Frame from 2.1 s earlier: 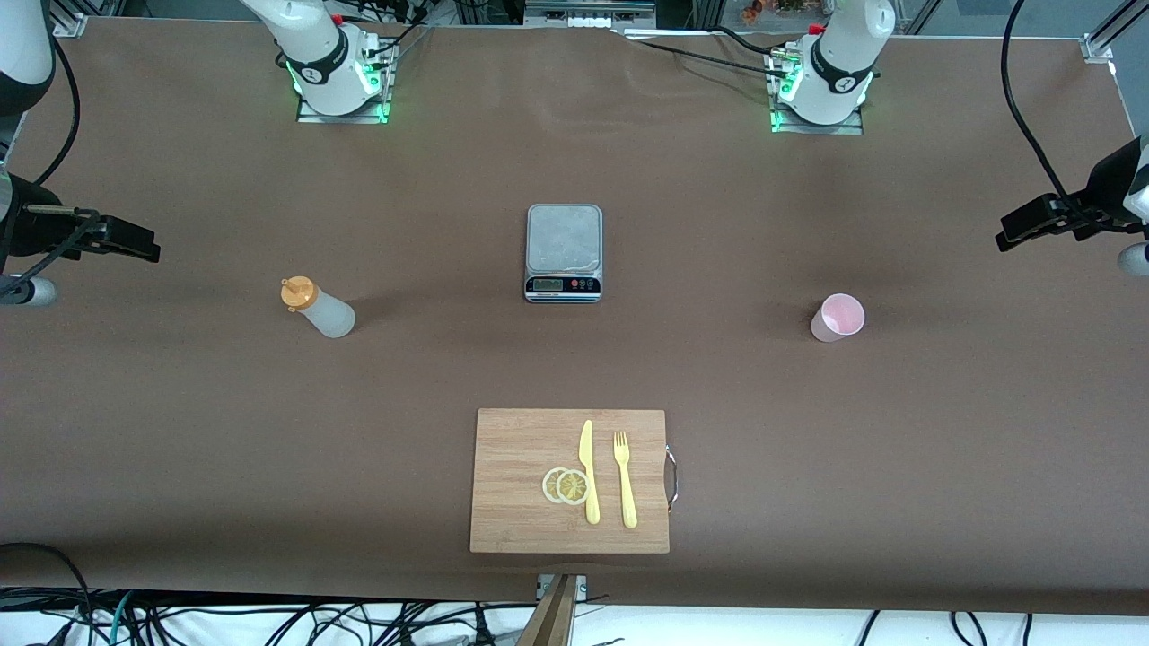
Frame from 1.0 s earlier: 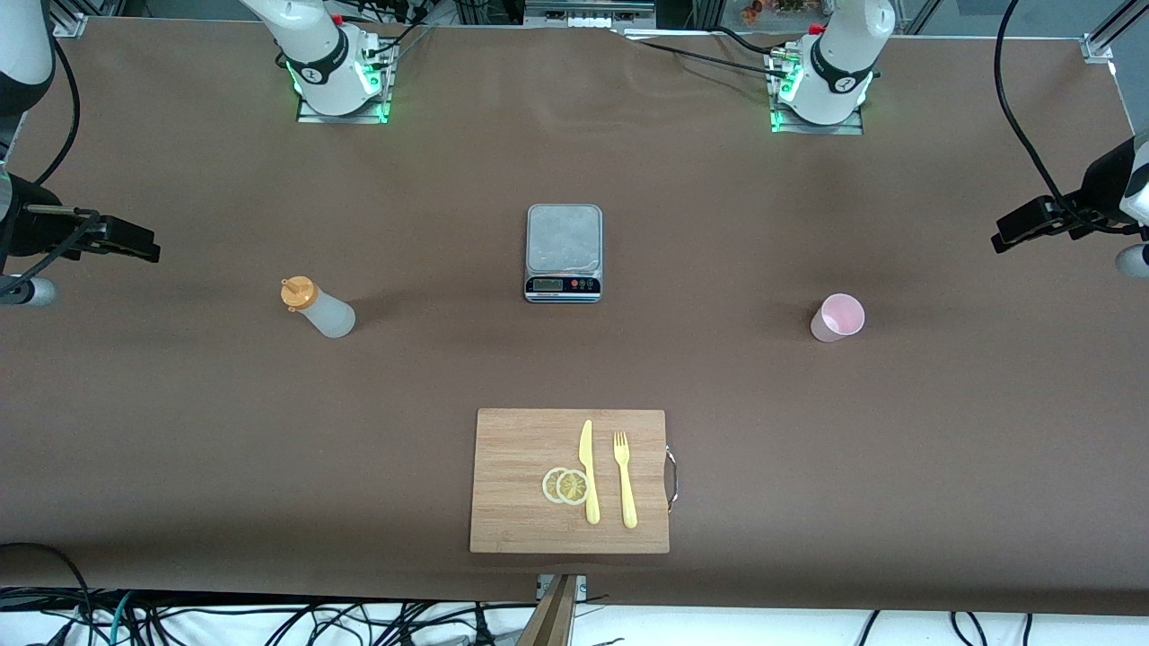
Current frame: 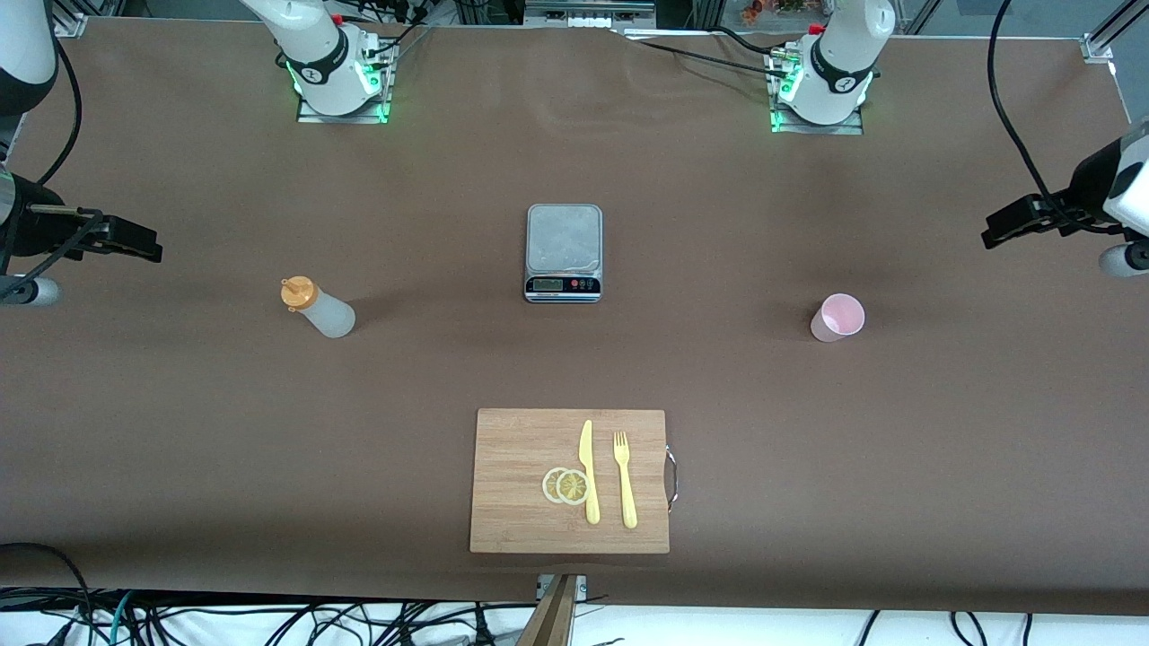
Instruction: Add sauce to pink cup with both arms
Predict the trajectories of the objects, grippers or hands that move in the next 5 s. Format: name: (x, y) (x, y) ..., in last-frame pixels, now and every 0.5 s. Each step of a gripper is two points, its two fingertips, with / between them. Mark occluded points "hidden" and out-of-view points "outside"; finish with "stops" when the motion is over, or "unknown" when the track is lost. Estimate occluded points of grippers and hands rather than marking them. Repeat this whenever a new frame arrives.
robot's left gripper: (988, 241)/(1056, 228) (962, 240)/(1030, 228) (950, 239)/(1015, 228) (946, 237)/(1011, 227) (956, 238)/(1020, 231) (941, 243)/(1004, 238) (895, 274)/(950, 274) (859, 296)/(910, 297) (844, 301)/(892, 303) stops

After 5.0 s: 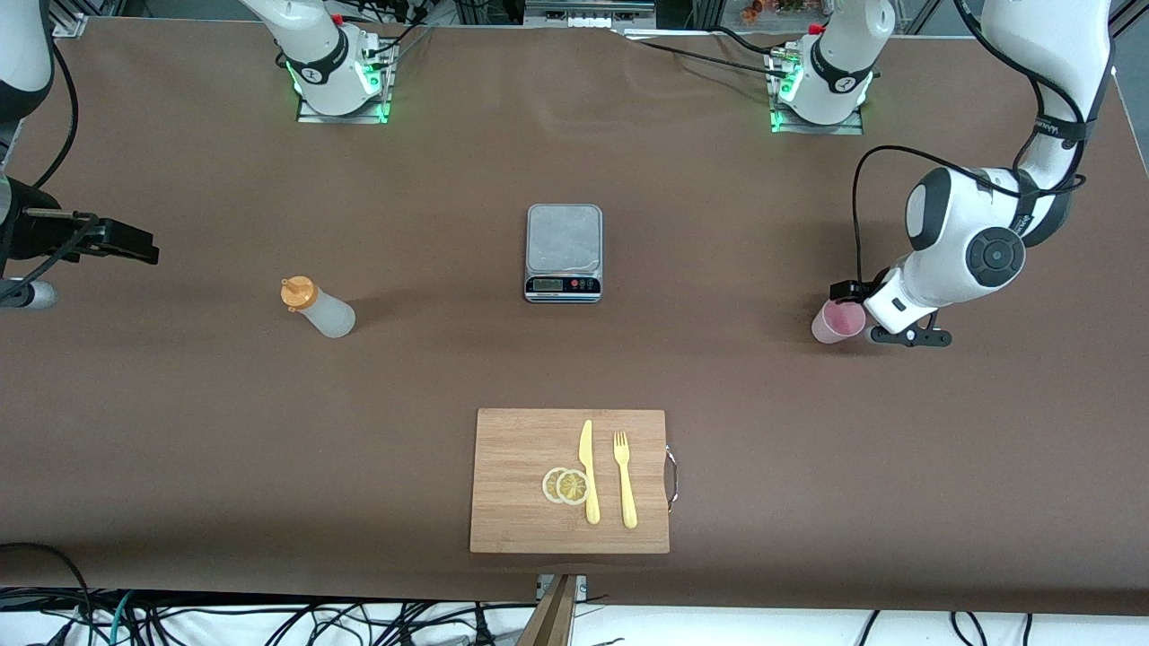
pink cup: (838, 319) (840, 322) (840, 323) (829, 321) (800, 316) (770, 311) (676, 278) (576, 229) (563, 230) stops
robot's left gripper: (838, 300)/(885, 303) (841, 303)/(888, 306) (844, 304)/(891, 307) (845, 310)/(893, 312) (841, 319)/(869, 320) (803, 310)/(806, 310) (690, 272)/(692, 271) (593, 225)/(595, 224) (574, 226)/(576, 225) (573, 234)/(575, 233) (574, 246)/(597, 237)
robot's right gripper: (80, 255)/(152, 257) (80, 255)/(152, 257) (79, 256)/(150, 258) (75, 255)/(146, 259) (75, 256)/(146, 259) (74, 256)/(146, 259) (74, 256)/(145, 259) (76, 263)/(147, 266) (86, 269)/(155, 272) (90, 272)/(159, 274) (89, 281)/(154, 266)

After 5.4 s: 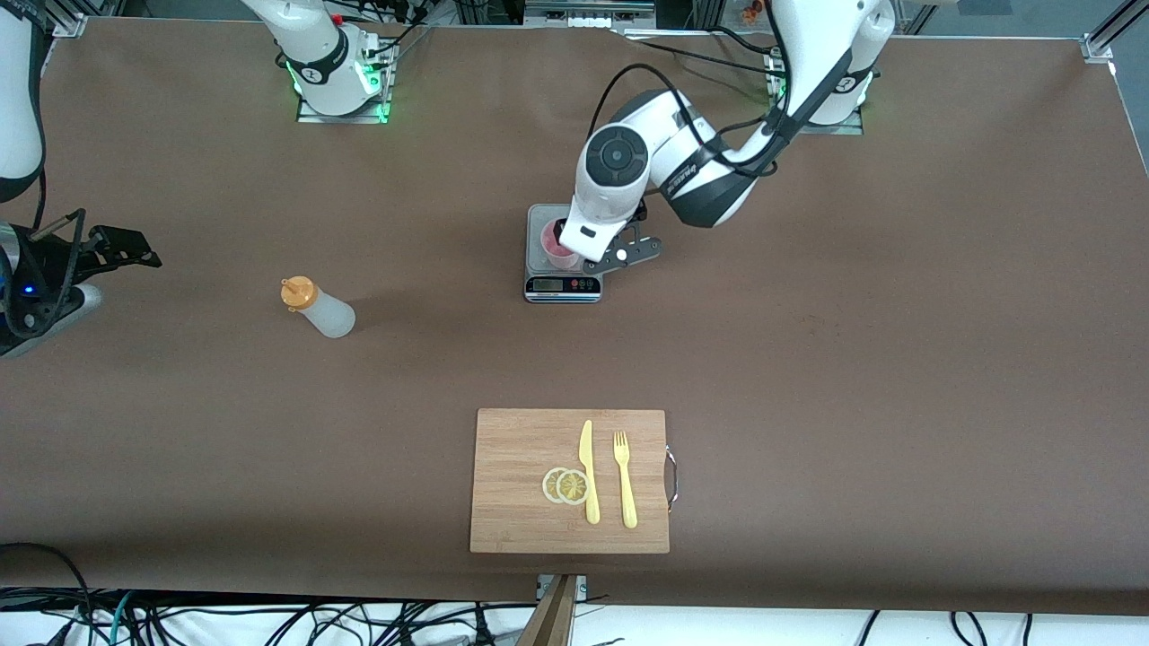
robot's left gripper: (573, 237)/(620, 222) (613, 235)/(667, 220) (786, 307)/(843, 289) (957, 331)/(1011, 311) (1025, 323)/(1083, 304) (1012, 266)/(1076, 249) (1006, 263)/(1068, 246) (980, 260)/(1043, 244) (978, 254)/(1041, 237) (962, 252)/(1025, 237) (962, 252)/(1026, 237)
robot's right gripper: (101, 296)/(155, 262) (143, 315)/(169, 264) (195, 321)/(199, 267) (224, 314)/(219, 261) (253, 318)/(245, 268) (279, 316)/(272, 268) (294, 318)/(288, 271) (311, 325)/(306, 278) (327, 326)/(322, 280) (347, 314)/(343, 289) (356, 325)/(352, 305)

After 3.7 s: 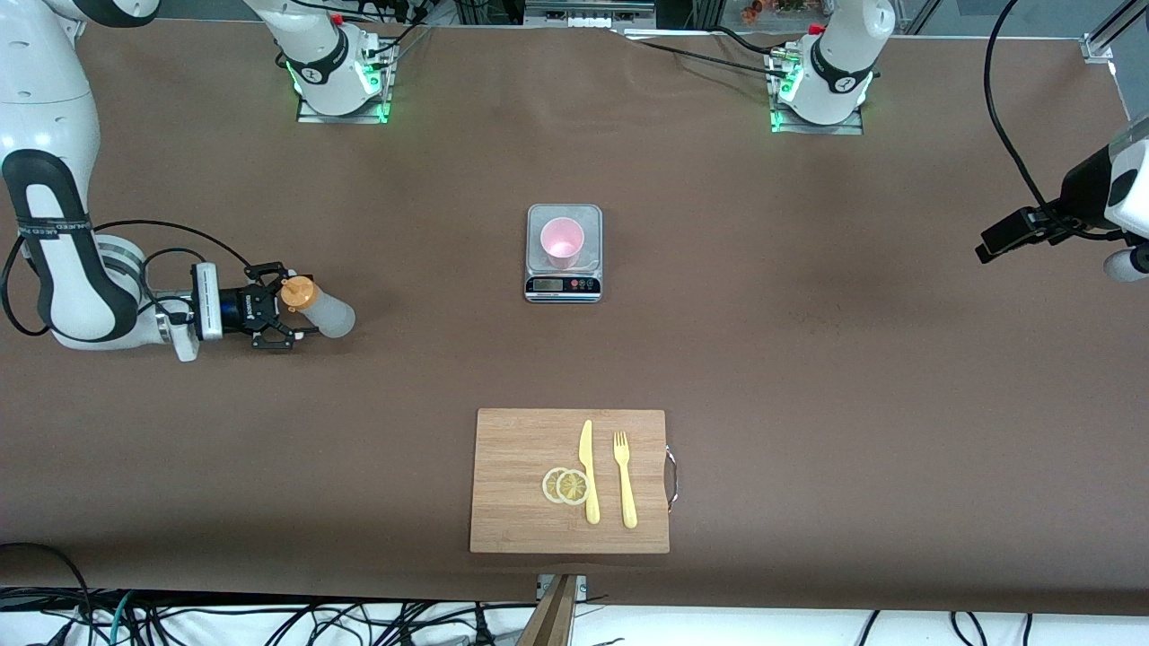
sauce bottle with orange cap: (320, 309) (323, 312) (327, 315) (330, 317) (374, 302) (415, 285) (454, 269) (478, 255) (485, 250) stops
robot's left gripper: (981, 255)/(1044, 238) (967, 254)/(1030, 238) (959, 252)/(1023, 237) (964, 252)/(1028, 237) (964, 251)/(1029, 237) (964, 250)/(1029, 236) (964, 250)/(1029, 236) (977, 246)/(1041, 230) (975, 245)/(1039, 229) (966, 240)/(1028, 225) (963, 240)/(1026, 225)
robot's right gripper: (319, 326)/(314, 279) (334, 324)/(329, 280) (354, 313)/(350, 293) (359, 329)/(357, 314) (394, 313)/(391, 298) (444, 296)/(442, 281) (474, 278)/(473, 263) (489, 269)/(489, 255) (483, 268)/(482, 254) stops

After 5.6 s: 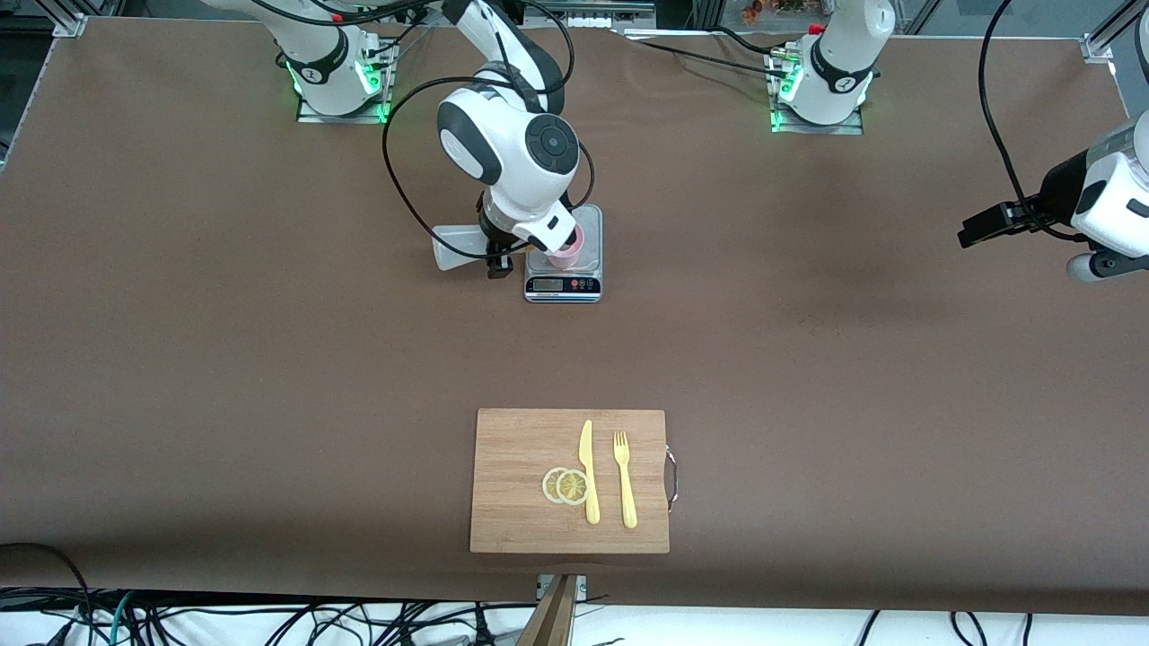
sauce bottle with orange cap: (492, 242) (497, 242) (494, 242) (493, 244) (491, 246) (490, 247) (480, 256) (457, 277) (404, 306) (355, 312) (325, 303)
robot's right gripper: (485, 259)/(482, 245) (490, 259)/(487, 245) (486, 258)/(483, 245) (485, 258)/(483, 245) (489, 257)/(486, 243) (483, 262)/(481, 249) (479, 269)/(478, 255) (471, 290)/(468, 275) (423, 322)/(419, 307) (381, 321)/(376, 307) (352, 304)/(348, 291)

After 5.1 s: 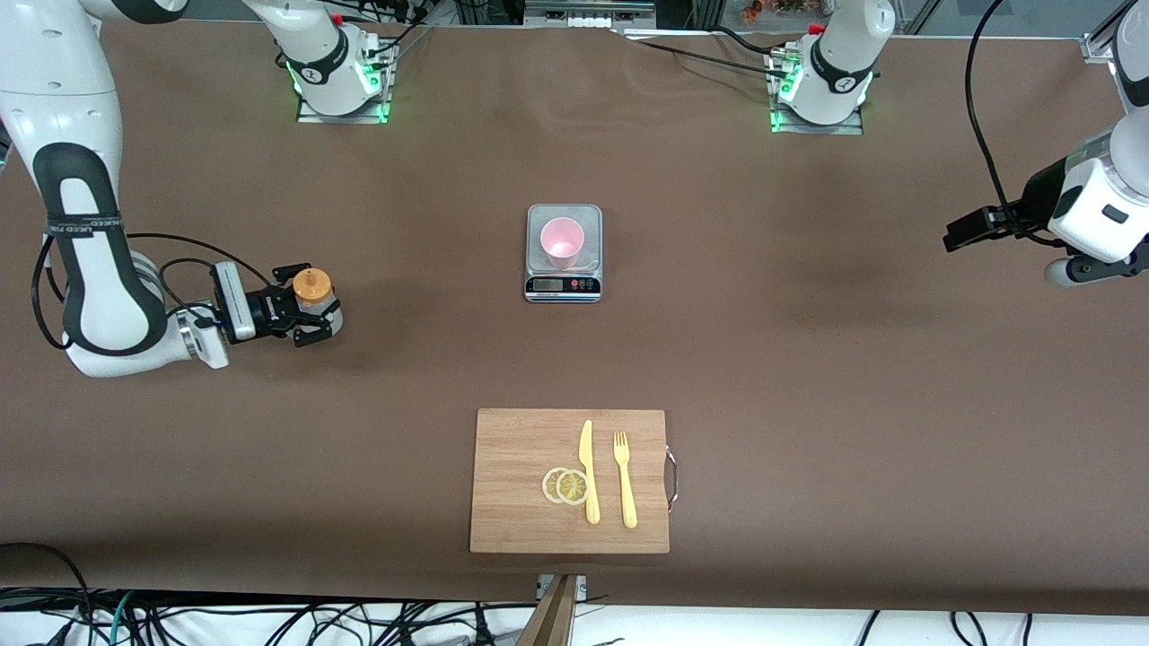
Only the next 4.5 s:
sauce bottle with orange cap: (318, 301) (321, 289) (321, 277) (323, 276) (324, 275) (318, 281) stops
robot's left gripper: (948, 244)/(1011, 231) (939, 243)/(1003, 231) (938, 246)/(1000, 234) (940, 249)/(1003, 237) (965, 246)/(1029, 232) (989, 228)/(1057, 217) (1025, 221)/(1096, 211) (1046, 217)/(1116, 206) (1035, 219)/(1104, 209) (1050, 220)/(1122, 210)
robot's right gripper: (348, 300)/(343, 287) (349, 284)/(346, 272) (349, 270)/(345, 258) (350, 273)/(344, 253) (339, 292)/(330, 248) (305, 311)/(303, 267) (260, 338)/(258, 291) (216, 359)/(216, 307) (200, 381)/(209, 325) (202, 366)/(235, 313)

